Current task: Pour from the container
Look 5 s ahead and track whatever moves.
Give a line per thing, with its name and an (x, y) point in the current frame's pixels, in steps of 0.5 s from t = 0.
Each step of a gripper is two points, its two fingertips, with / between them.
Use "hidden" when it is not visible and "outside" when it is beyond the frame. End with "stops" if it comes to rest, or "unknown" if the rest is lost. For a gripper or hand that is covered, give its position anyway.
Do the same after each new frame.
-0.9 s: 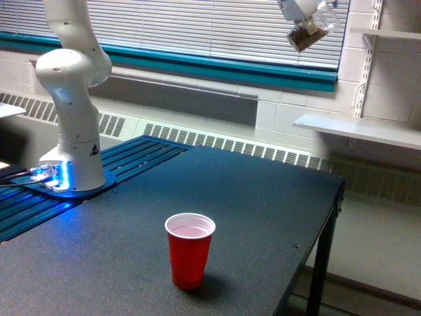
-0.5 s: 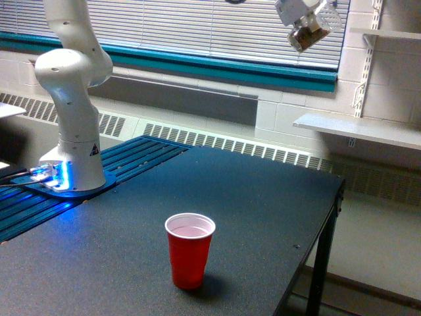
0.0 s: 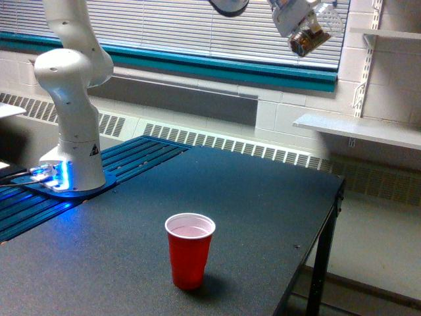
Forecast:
clear plastic container: (316, 30) (315, 47) (303, 69) (276, 91) (242, 107) (218, 129) (194, 151) (171, 166) (156, 176) (147, 184) (146, 187)
brown almonds: (309, 41) (308, 59) (296, 80) (268, 104) (233, 121) (208, 141) (183, 162) (160, 175) (144, 183) (136, 189) (136, 193)
gripper: (311, 36)/(310, 38) (310, 54)/(309, 56) (300, 77)/(299, 78) (274, 98)/(274, 99) (238, 114)/(239, 115) (203, 135)/(205, 137) (190, 156)/(192, 157) (169, 171)/(171, 172) (153, 179)/(155, 180) (144, 187)/(146, 188) (142, 190)/(144, 191)

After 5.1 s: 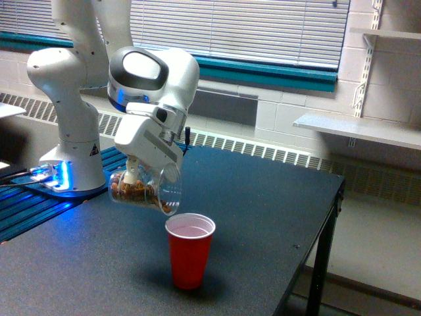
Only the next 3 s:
clear plastic container: (146, 188) (150, 185) (152, 183) (152, 181) (151, 178) (149, 175) (147, 172)
brown almonds: (137, 194) (144, 191) (149, 191) (152, 190) (157, 195) (168, 212) (180, 228)
gripper: (142, 190)/(144, 191) (147, 187)/(149, 188) (149, 184)/(150, 185) (150, 181)/(151, 183) (148, 179)/(149, 181) (147, 177)/(148, 178) (145, 174)/(146, 175)

